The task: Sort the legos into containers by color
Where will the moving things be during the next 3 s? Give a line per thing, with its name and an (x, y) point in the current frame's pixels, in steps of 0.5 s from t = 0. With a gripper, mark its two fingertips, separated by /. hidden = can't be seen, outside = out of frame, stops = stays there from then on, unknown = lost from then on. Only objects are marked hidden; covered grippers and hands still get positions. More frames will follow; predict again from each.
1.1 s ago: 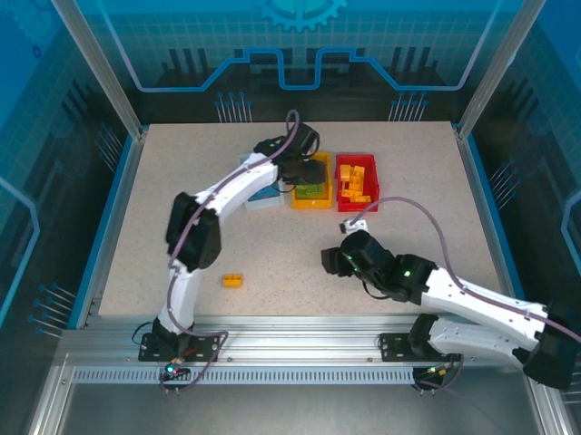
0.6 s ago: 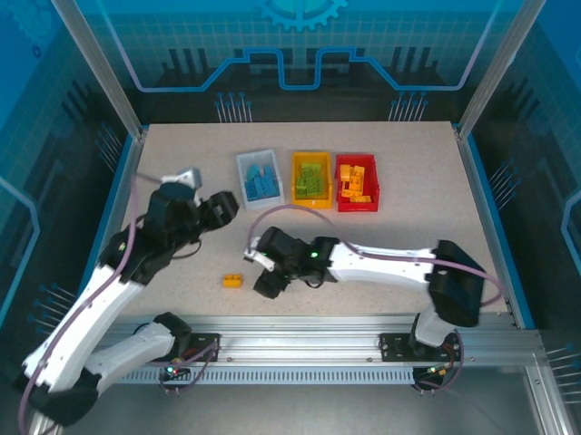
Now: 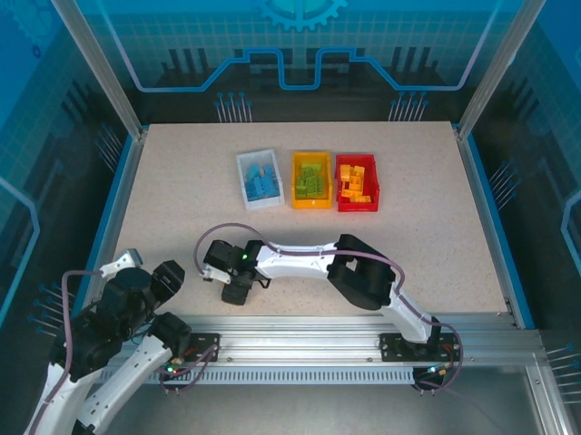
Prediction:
robot's left gripper: (162, 278)/(177, 266) (168, 273)/(184, 262) (250, 240)/(267, 235) (289, 236)/(306, 235) (285, 233)/(303, 232) (195, 218)/(229, 205) (183, 213)/(216, 211)
robot's right gripper: (233, 296)/(239, 274) (233, 280)/(236, 273) (334, 198)/(341, 196) (356, 179)/(365, 179) (352, 171)/(371, 171) (400, 196)/(438, 202) (396, 218)/(428, 222)

